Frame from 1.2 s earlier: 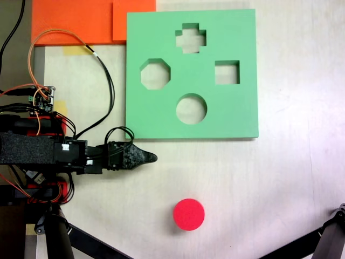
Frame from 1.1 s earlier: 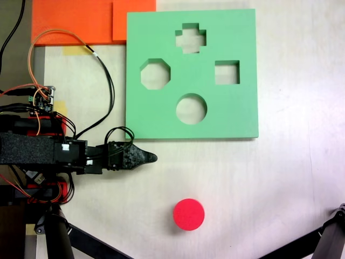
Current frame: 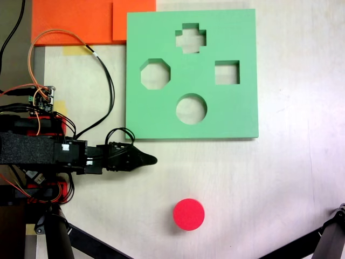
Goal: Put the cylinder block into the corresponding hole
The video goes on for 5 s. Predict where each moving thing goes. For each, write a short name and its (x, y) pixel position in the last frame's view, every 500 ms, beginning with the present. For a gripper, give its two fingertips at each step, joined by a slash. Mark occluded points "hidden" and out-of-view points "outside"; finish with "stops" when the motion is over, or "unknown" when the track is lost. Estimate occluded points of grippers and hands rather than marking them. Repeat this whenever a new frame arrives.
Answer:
red cylinder block: (189, 214) (189, 214) (189, 214) (189, 214) (189, 214) (191, 213) (195, 210) (191, 190) (188, 141) (188, 109) (192, 103)
gripper: (159, 159)/(145, 157) (152, 197)/(158, 169) (141, 215)/(153, 183) (160, 228)/(175, 182) (180, 241)/(196, 196) (192, 242)/(206, 202) (200, 232)/(209, 204) (199, 216)/(206, 187) (198, 149)/(193, 121) (206, 116)/(194, 91) (214, 111)/(200, 88)

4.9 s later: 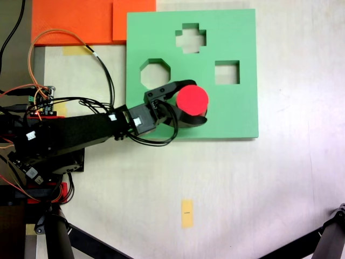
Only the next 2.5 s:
gripper: (211, 112)/(198, 89) (215, 108)/(201, 86) (216, 109)/(200, 87) (201, 129)/(177, 95) (182, 126)/(177, 109) (169, 158)/(156, 156)

